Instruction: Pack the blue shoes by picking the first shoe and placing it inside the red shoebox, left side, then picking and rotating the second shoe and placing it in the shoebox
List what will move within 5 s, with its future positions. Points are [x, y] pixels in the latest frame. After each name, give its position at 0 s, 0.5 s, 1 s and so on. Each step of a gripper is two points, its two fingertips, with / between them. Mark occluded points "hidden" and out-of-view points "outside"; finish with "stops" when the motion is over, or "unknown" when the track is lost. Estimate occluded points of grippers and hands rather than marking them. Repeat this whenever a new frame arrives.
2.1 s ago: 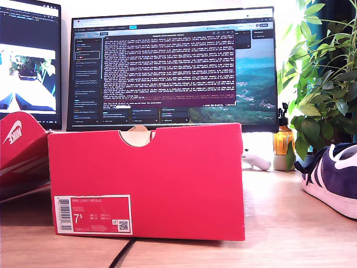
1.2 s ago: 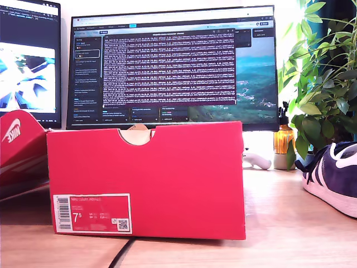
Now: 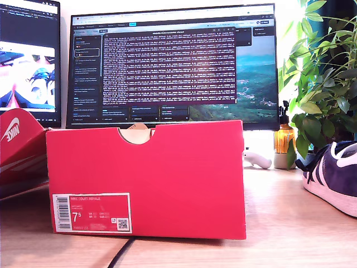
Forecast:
blue shoe with white stripes: [336, 178] [336, 178] [336, 178] [335, 179] [329, 163] [316, 124] [240, 86] [194, 96] [175, 125] [160, 147] [149, 163]
left gripper: outside [39, 178]/[44, 175] [42, 180]/[47, 177] [45, 182]/[50, 178] [47, 183]/[52, 179] [47, 183]/[52, 179] [47, 182]/[52, 179] [49, 182]/[54, 178] [52, 181]/[57, 177] [55, 179]/[59, 176] [57, 179]/[62, 176]
right gripper: outside [336, 88]/[356, 92] [334, 127]/[355, 128] [332, 166]/[353, 163] [318, 174]/[339, 168] [287, 134]/[304, 127] [212, 81]/[226, 82] [167, 86]/[179, 90] [149, 116]/[160, 119] [135, 136]/[146, 139] [128, 144]/[145, 145]

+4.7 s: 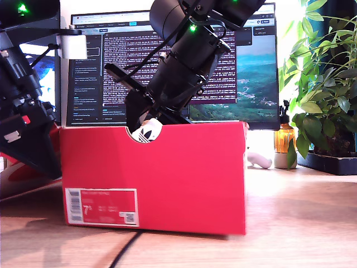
blue shoe with white stripes: [153, 156] [146, 167] [142, 173] stops
blue shoe with white stripes: hidden hidden hidden hidden hidden hidden hidden hidden hidden [349, 167] [333, 117]
right gripper: [129, 144]/[141, 147] [127, 144]/[148, 143] [151, 138]/[179, 135] [214, 123]/[244, 122] [276, 108]/[309, 109] outside outside outside outside outside outside

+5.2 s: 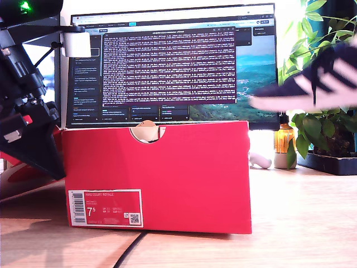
blue shoe with white stripes: [322, 84] [296, 3] [241, 1] [214, 66] [200, 107] [204, 124] [209, 145] [211, 151] [204, 178] stops
right gripper: outside outside outside outside [216, 99]/[222, 102] [215, 117]/[221, 120] [212, 140]/[218, 142] [212, 143]/[218, 146] [213, 159]/[221, 161] [211, 137]/[216, 138] [217, 118]/[221, 118]

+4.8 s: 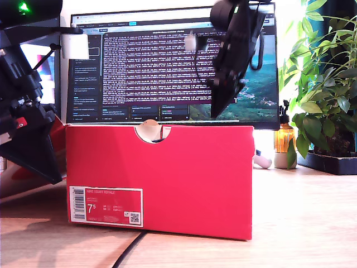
left gripper: [55, 183]/[61, 180] [56, 184]/[61, 180] [36, 155]/[41, 152] [26, 87]/[31, 84] [29, 39]/[34, 35] [37, 25]/[41, 22] [28, 50]/[31, 47] outside outside outside outside
right gripper: [213, 117]/[215, 118] [225, 119]/[229, 119] [244, 69]/[248, 70] [270, 42]/[273, 44] [302, 35]/[307, 36] [328, 50]/[334, 52] [346, 91]/[351, 92] outside outside outside outside

